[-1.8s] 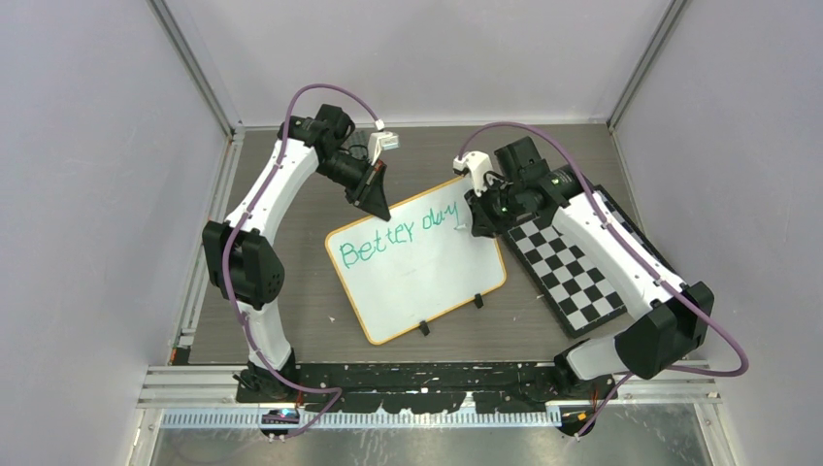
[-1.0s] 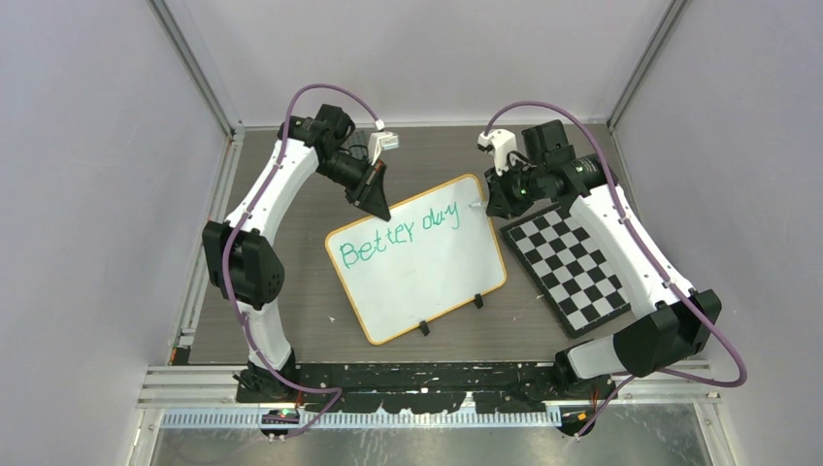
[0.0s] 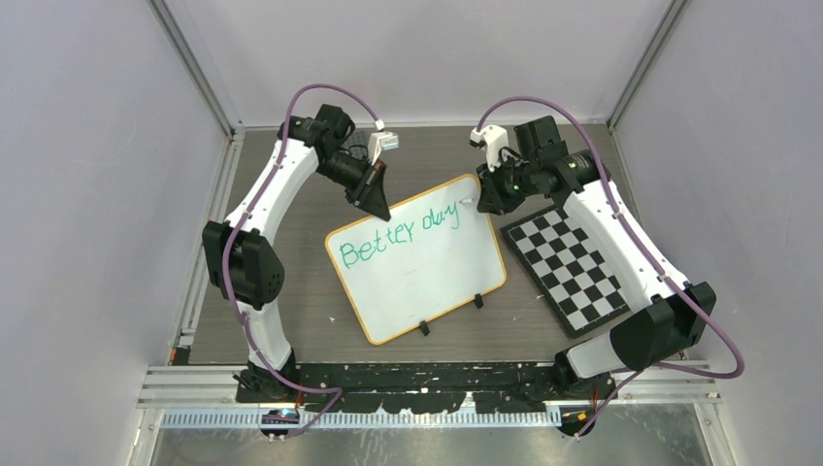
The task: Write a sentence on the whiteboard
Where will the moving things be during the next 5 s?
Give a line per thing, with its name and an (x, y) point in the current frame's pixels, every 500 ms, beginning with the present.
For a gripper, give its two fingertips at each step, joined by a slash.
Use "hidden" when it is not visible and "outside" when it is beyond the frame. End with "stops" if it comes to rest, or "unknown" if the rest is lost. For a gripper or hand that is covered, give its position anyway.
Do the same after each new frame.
white marker pen: (481, 205) (483, 211) (485, 216) (480, 220) (458, 234) (432, 254) (407, 275) (400, 281) (395, 286) (397, 293) (395, 284)
robot's left gripper: (390, 218)/(391, 218) (390, 218)/(391, 218) (390, 218)/(391, 218) (391, 217)/(392, 219) (373, 220)/(382, 227) (350, 228)/(359, 232) (356, 234)/(359, 236) stops
robot's right gripper: (480, 208)/(483, 205) (483, 215)/(487, 212) (488, 222)/(491, 219) (480, 222)/(483, 219) (471, 231)/(474, 228) (429, 271)/(431, 266) (410, 281)/(411, 276) (400, 289)/(402, 284) (402, 290)/(404, 285) (405, 298)/(407, 293) (403, 287)/(405, 282)

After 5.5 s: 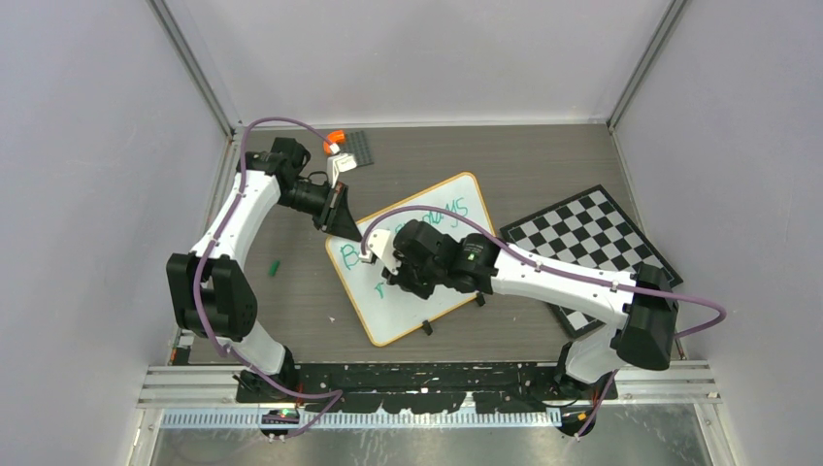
white marker pen: (399, 283) (404, 292) (406, 289) (410, 283) (407, 279) (407, 284) (418, 279) (418, 270) (414, 271) (416, 280) (421, 270)
robot's right gripper: (405, 285)/(407, 280) (415, 296)/(416, 291) (415, 290)/(416, 285) (420, 284)/(422, 279) (413, 276)/(415, 271) (416, 292)/(418, 287) (428, 285)/(430, 280) (427, 277)/(430, 272) (422, 277)/(424, 272) (428, 292)/(430, 287) (429, 276)/(431, 272)

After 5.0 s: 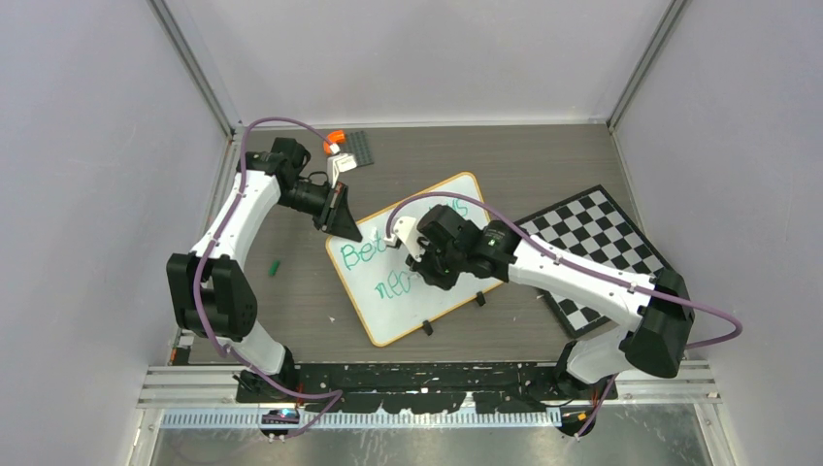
white marker pen: (420, 270) (422, 269) (427, 264) (429, 262) (428, 263) (431, 269) (431, 267) (435, 261) (442, 264) stops
robot's right gripper: (429, 279)/(432, 274) (429, 278)/(431, 273) (435, 280)/(437, 276) (433, 269)/(435, 265) (435, 270)/(437, 265) (441, 282)/(443, 278) (438, 279)/(440, 274) (440, 268)/(443, 264) (443, 270)/(445, 266) (448, 273)/(450, 268) (449, 275)/(451, 270)

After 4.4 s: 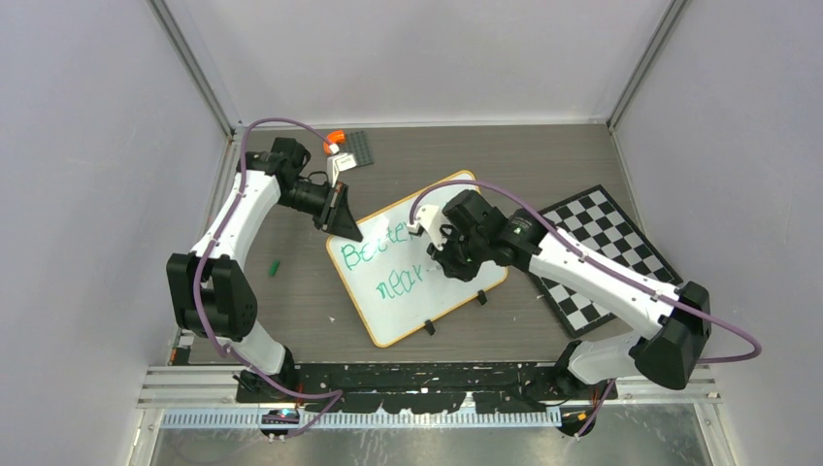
white marker pen: (444, 268) (443, 267) (445, 258) (461, 237) (473, 226) stops
robot's left gripper: (361, 236)/(362, 237) (361, 236)/(362, 236) (353, 222)/(362, 228) (267, 193)/(282, 195) (256, 243)/(269, 242) (260, 264)/(271, 266) (262, 266)/(272, 269) (265, 263)/(275, 265) (270, 273)/(281, 276) (270, 269)/(274, 270) (268, 236)/(269, 237)
robot's right gripper: (448, 272)/(451, 268) (449, 275)/(451, 270) (441, 261)/(444, 257) (467, 234)/(471, 231) stops

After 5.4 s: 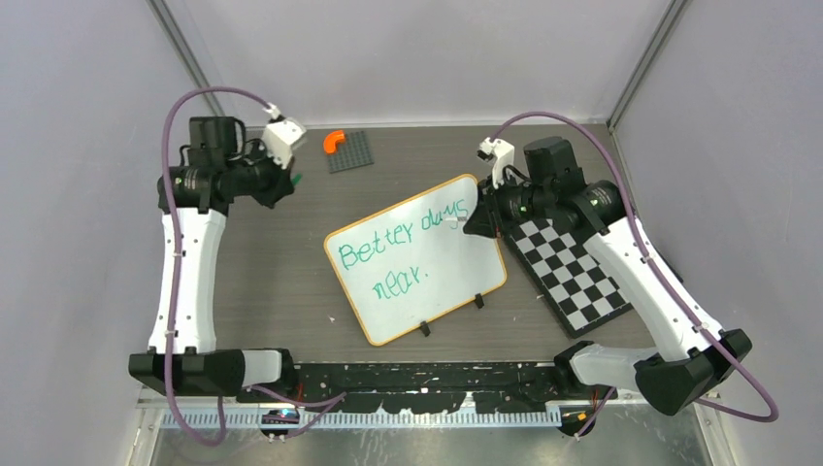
white marker pen: (465, 220) (450, 215) (442, 223) (441, 232) (440, 237) stops
green marker cap: (294, 180) (375, 225) (398, 240) (401, 242) (400, 241) (402, 245) (403, 246) (409, 248) (413, 249) (412, 251) (417, 245)
robot's left gripper: (291, 186)/(292, 187) (376, 237)/(377, 239) (395, 245)/(395, 247) (394, 244)/(394, 246) (393, 244)/(393, 245) (393, 248)/(393, 250) (396, 249)/(396, 251) (398, 249)/(399, 251) (409, 251)/(410, 253) (408, 253)/(408, 255) (409, 259)/(410, 260)
robot's right gripper: (467, 228)/(470, 226) (450, 220)/(453, 218) (443, 232)/(444, 231) (442, 242)/(443, 241) (442, 248)/(444, 247) (443, 247)/(444, 246) (442, 249)/(443, 248) (441, 251)/(442, 249) (435, 255)/(436, 253) stops

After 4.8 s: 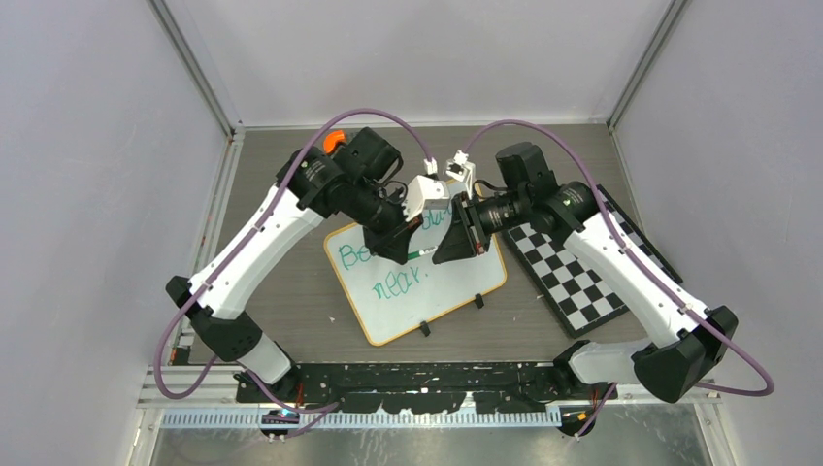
white marker pen: (436, 248) (445, 232) (447, 199) (442, 186) (440, 192) (441, 194) (440, 204) (436, 220) (431, 223) (427, 223) (425, 219)
green marker cap: (411, 255) (422, 236) (423, 200) (415, 184) (409, 189) (409, 194) (409, 204) (406, 220) (405, 224) (402, 225) hidden
robot's left gripper: (408, 258)/(408, 259) (417, 237)/(417, 240) (385, 177)/(397, 207) (401, 185)/(407, 205) (409, 182)/(411, 192) (412, 197)/(413, 199) (415, 208)/(415, 209) (417, 227)/(416, 227) (396, 182)/(403, 204) (406, 216)/(410, 240) (409, 227)/(410, 229)
robot's right gripper: (432, 261)/(434, 259) (443, 242)/(444, 240) (447, 210)/(448, 209) (439, 195)/(439, 196) (432, 201)/(432, 201) (431, 205)/(431, 205) (430, 217)/(431, 216) (433, 232)/(434, 230) (430, 232)/(432, 231) (423, 234)/(424, 233) (423, 235)/(427, 233)

